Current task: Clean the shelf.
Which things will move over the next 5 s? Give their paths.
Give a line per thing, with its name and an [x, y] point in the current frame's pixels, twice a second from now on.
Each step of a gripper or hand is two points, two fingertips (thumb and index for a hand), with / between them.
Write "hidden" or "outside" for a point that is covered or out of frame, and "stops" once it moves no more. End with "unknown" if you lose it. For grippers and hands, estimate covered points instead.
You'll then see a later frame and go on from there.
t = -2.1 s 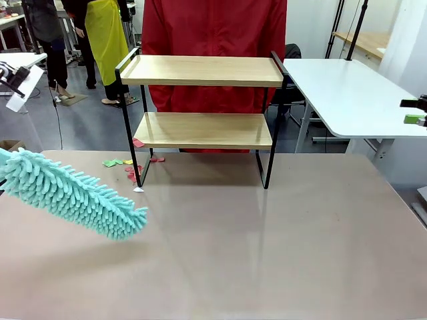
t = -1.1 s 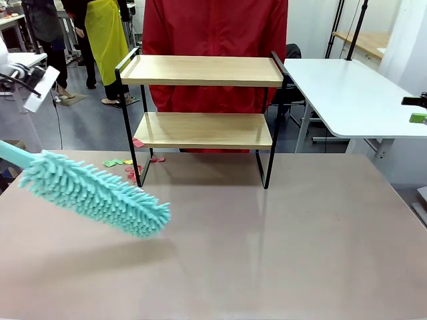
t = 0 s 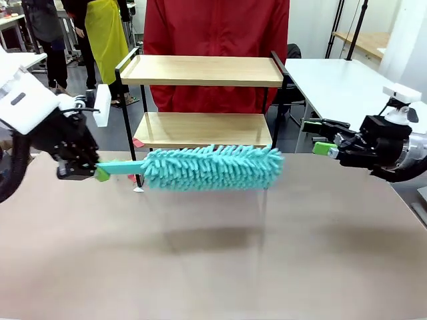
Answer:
turquoise microfiber duster: [193, 168] [201, 166] [209, 163] [214, 162] [212, 165] [213, 165] [213, 166] [212, 167] [209, 170] stops
robot's left gripper: [106, 178]/[107, 173] [106, 179]/[107, 174] [131, 173]/[132, 169] [136, 176]/[137, 171] [133, 176]/[134, 171] [133, 176]/[134, 171] [133, 176]/[134, 171] [133, 177]/[134, 172] [125, 181]/[130, 157] [101, 157]/[106, 130] [49, 145]/[51, 118]
robot's right gripper: [304, 128]/[315, 146] [313, 130]/[325, 148] [296, 121]/[303, 137] [266, 138]/[272, 156] [260, 154]/[265, 171] [256, 164]/[257, 170] [256, 165]/[256, 165] [256, 165]/[257, 169] stops

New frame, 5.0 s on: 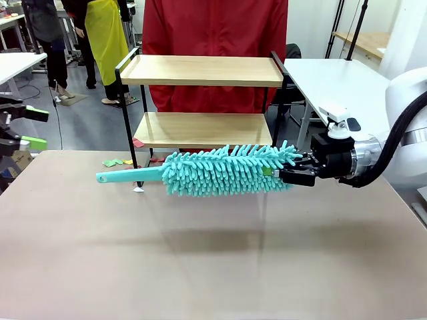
turquoise microfiber duster: [207, 172] [207, 154] [252, 113] [327, 56] [387, 16] [384, 47] [382, 77] [380, 102] stops
robot's left gripper: [49, 145]/[51, 118] [43, 148]/[45, 122] stops
robot's right gripper: [256, 168]/[257, 171] [256, 167]/[258, 170] [294, 92]/[296, 95] [379, 10]/[377, 11] outside/[423, 25] [416, 84]/[411, 84] [396, 111]/[390, 111] [400, 107]/[394, 107] [400, 107]/[395, 107] [400, 107]/[395, 107] [405, 108]/[392, 107]

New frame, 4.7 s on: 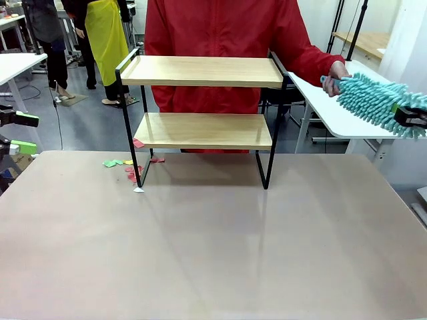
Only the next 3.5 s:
turquoise microfiber duster: [380, 103] [380, 103] [379, 103] [380, 103] [382, 101] [369, 109] [288, 129] hidden
human hand: [348, 77]/[336, 93] [348, 78]/[338, 93] [348, 78]/[338, 93] [350, 77]/[339, 93] [352, 77]/[340, 93] [332, 91]/[324, 106] [283, 114]/[278, 118] outside
robot's right gripper: [400, 107]/[395, 107] [414, 108]/[387, 108] [417, 107]/[388, 107] outside outside outside stops

